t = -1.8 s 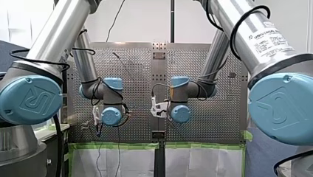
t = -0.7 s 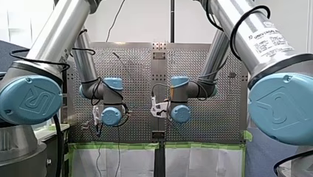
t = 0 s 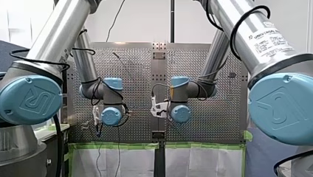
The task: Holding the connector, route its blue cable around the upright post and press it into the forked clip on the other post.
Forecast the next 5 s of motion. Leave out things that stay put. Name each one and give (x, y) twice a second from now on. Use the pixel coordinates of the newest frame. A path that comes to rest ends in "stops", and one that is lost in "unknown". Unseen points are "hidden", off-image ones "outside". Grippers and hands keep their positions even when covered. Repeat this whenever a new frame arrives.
robot's right gripper: (168, 104) (168, 104) (168, 104) (168, 104) (168, 104) (168, 104) (168, 104) (168, 104) (168, 104) (160, 106) (159, 107)

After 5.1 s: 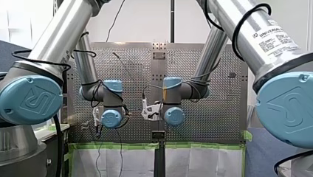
blue cable with connector: (119, 136) (119, 136) (118, 134) (116, 128) (114, 123) (113, 118) (111, 111) (108, 101) (106, 97) (106, 94) (105, 93)
robot's left gripper: (123, 109) (123, 109) (124, 103) (119, 97) (122, 92) (119, 81) (113, 69) (106, 53) (103, 47) (105, 46) (105, 43)
robot's right gripper: (159, 107) (159, 107) (152, 105) (167, 98) (171, 82) (163, 74) (159, 65) (154, 57) (154, 48) (154, 37) (153, 37)

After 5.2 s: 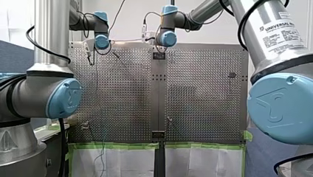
blue cable with connector: (105, 93) (103, 94) (104, 96) (104, 98) (105, 100) (112, 102) (110, 103) (110, 103) (112, 102) (115, 102) (119, 102)
robot's left gripper: (103, 44) (100, 49) (104, 59) (105, 62) (108, 66) (108, 67) stops
robot's right gripper: (152, 39) (152, 43) (154, 48) (157, 59) (160, 68) (163, 77) (166, 85) (176, 91) (186, 99) (191, 114) (196, 135)

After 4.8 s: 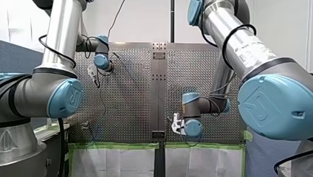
blue cable with connector: (118, 102) (121, 102) (123, 103) (125, 103) (127, 104) (128, 107) (130, 108) (132, 108) (133, 107) (134, 106) (135, 104)
robot's right gripper: (194, 127) (199, 142) (197, 142) (199, 146) (200, 157) (201, 170) outside (203, 175) (203, 164) (210, 159) (208, 143)

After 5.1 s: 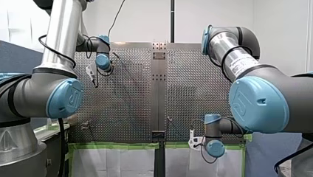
robot's left gripper: (107, 69) (108, 69) (108, 69) (107, 69) (105, 72) (103, 71) (98, 64) (98, 44) (103, 22) (107, 34) (107, 40)
robot's right gripper: (206, 140) (200, 127) (201, 116) (205, 122) stops

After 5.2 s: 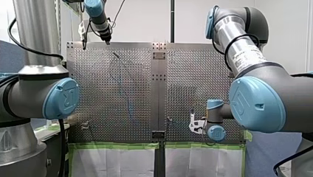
robot's left gripper: (107, 40) (104, 40) (102, 40) (103, 41) (106, 49) (111, 65) (121, 65) (131, 64) (128, 60) (124, 63) (121, 66)

